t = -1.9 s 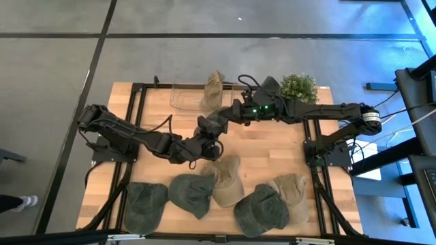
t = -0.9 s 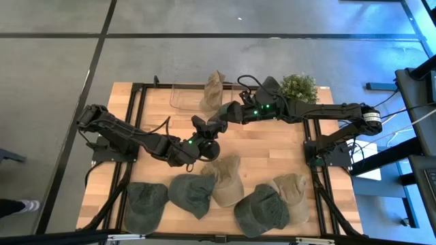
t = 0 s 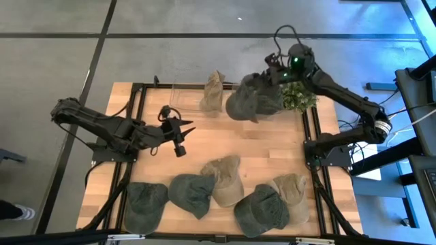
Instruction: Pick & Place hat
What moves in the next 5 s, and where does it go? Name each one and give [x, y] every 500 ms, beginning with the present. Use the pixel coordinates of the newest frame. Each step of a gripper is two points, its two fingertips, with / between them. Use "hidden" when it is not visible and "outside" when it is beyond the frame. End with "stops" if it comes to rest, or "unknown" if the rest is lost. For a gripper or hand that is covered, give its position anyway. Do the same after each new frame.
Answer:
dark green cap: [243, 99] [260, 96] stops
robot's left gripper: [193, 122]/[195, 127] [193, 120]/[195, 125] [193, 119]/[196, 123] [193, 119]/[196, 123] [193, 119]/[196, 123] [198, 133]/[199, 138] [196, 157]/[195, 162] [185, 165]/[186, 173] [172, 173]/[177, 179] [183, 179]/[187, 185] [164, 160]/[168, 167]
robot's right gripper: [246, 83]/[246, 83] [258, 81]/[258, 81] [260, 85]/[260, 85] [259, 86]/[261, 86] [265, 64]/[269, 63] [249, 85]/[252, 80] [233, 138]/[234, 132] [230, 146]/[230, 140] stops

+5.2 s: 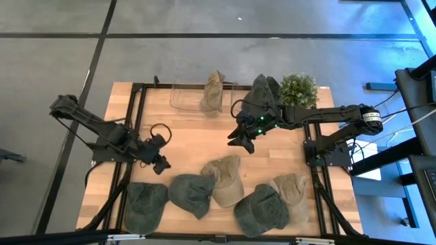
dark green cap: [192, 194] [192, 194] [194, 195] [196, 195] [201, 197] [208, 200] [218, 185] [228, 157] [232, 141] [232, 134] [231, 127]
tan cap: [224, 180] [224, 180] [225, 180] [227, 180] [230, 181] [233, 182] stops
robot's left gripper: [167, 163]/[171, 168] [171, 174]/[176, 175] [173, 181]/[177, 182] [174, 184]/[179, 185] [180, 189]/[183, 190] [188, 191]/[188, 191] [197, 181]/[197, 181] [201, 153]/[201, 153] [201, 140]/[201, 140] [202, 129]/[202, 129] [202, 123]/[202, 123]
robot's right gripper: [228, 144]/[228, 138] [228, 144]/[228, 138] [228, 145]/[228, 139] [228, 144]/[228, 139] [228, 145]/[228, 139] [228, 145]/[228, 139] [229, 144]/[228, 138] [238, 117]/[238, 108] [246, 113]/[245, 103] [251, 123]/[250, 112] [257, 138]/[251, 127]

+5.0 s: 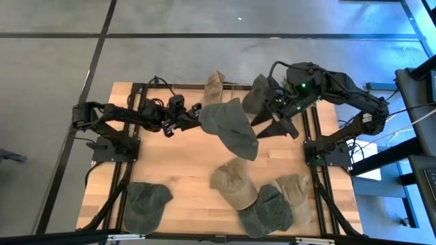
dark green cap: [231, 127] [231, 118] [232, 116] [238, 120] [245, 123] [257, 109] [261, 96] [260, 94] [260, 95] [259, 95] [252, 97]
robot's left gripper: [202, 123]/[202, 123] [202, 117]/[202, 117] [202, 117]/[202, 117] [201, 114]/[200, 115] [203, 113]/[199, 116] [203, 134]/[198, 137] [206, 135]/[202, 138] [206, 140]/[202, 144] stops
robot's right gripper: [257, 138]/[251, 127] [249, 136]/[246, 123] [248, 132]/[247, 126] [249, 127]/[248, 126] [251, 121]/[250, 121] [258, 98]/[258, 98] [252, 83]/[252, 83] [251, 83]/[251, 82] [257, 89]/[257, 88] stops

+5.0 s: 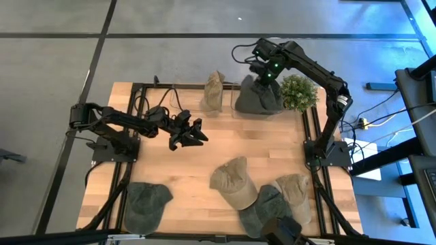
dark green cap: [146, 206] [146, 206] [146, 206] [146, 206] [146, 206] [146, 206] [146, 206] [150, 204] [164, 196] [192, 173] [215, 154]
robot's left gripper: [208, 140]/[204, 144] [208, 142]/[204, 146] [206, 157]/[202, 161] [190, 180]/[190, 179] [174, 190]/[174, 192] [169, 186]/[166, 191] [162, 192]/[160, 196] [165, 192]/[163, 195] [186, 187]/[186, 187] [210, 147]/[210, 147] [212, 143]/[211, 143]
robot's right gripper: [256, 91]/[259, 88] [271, 83]/[277, 77] [256, 101]/[260, 93] [246, 125]/[247, 116] [240, 121]/[241, 112] [240, 121]/[242, 112] [239, 121]/[241, 112] [239, 121]/[241, 112] [239, 121]/[241, 112] [238, 121]/[240, 113] [224, 137]/[223, 127]

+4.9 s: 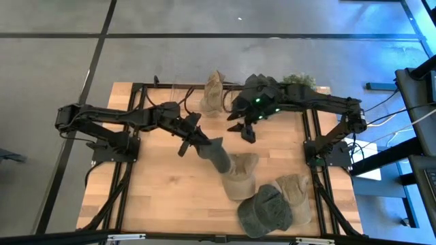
dark green cap: [215, 154] [215, 153] [215, 156] [217, 154] [219, 129] [214, 99] [211, 93] [207, 86] [205, 95] [204, 102] [203, 101]
robot's left gripper: [212, 143]/[211, 143] [212, 143]/[212, 143] [212, 143]/[212, 143] [211, 139]/[210, 140] [195, 128]/[194, 129] [189, 118]/[187, 120] [192, 118]/[188, 118] [189, 115]/[184, 115] stops
robot's right gripper: [227, 131]/[227, 121] [216, 146]/[215, 137] [216, 149]/[215, 145] [219, 147]/[219, 147] [228, 129]/[227, 128] [227, 84]/[227, 83] [223, 78]/[224, 77] [223, 76]/[224, 75] [221, 88]/[221, 87] [221, 103]/[221, 102] [221, 108]/[221, 107]

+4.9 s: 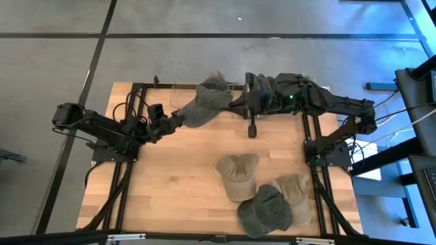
dark green cap: [204, 103] [202, 94] [205, 103] [208, 119] [209, 123] [208, 119] [207, 117] [208, 120] [236, 107] [264, 93] [262, 86]
robot's left gripper: [188, 114]/[184, 116] [187, 114]/[186, 114] [186, 117]/[186, 117] [190, 136]/[190, 136] [188, 135]/[188, 136] [188, 132]/[188, 132] [189, 129]/[188, 130] [190, 127]/[188, 131] [179, 136]/[172, 143] [183, 134]/[177, 140] [185, 135]/[179, 140]
robot's right gripper: [221, 108]/[221, 107] [221, 108]/[221, 107] [225, 121]/[225, 113] [241, 130]/[241, 119] [238, 122]/[239, 117] [231, 121]/[230, 116] [228, 121]/[228, 119] [229, 120]/[229, 119] [242, 107]/[241, 106] [256, 82]/[256, 81] [250, 72]/[251, 71]

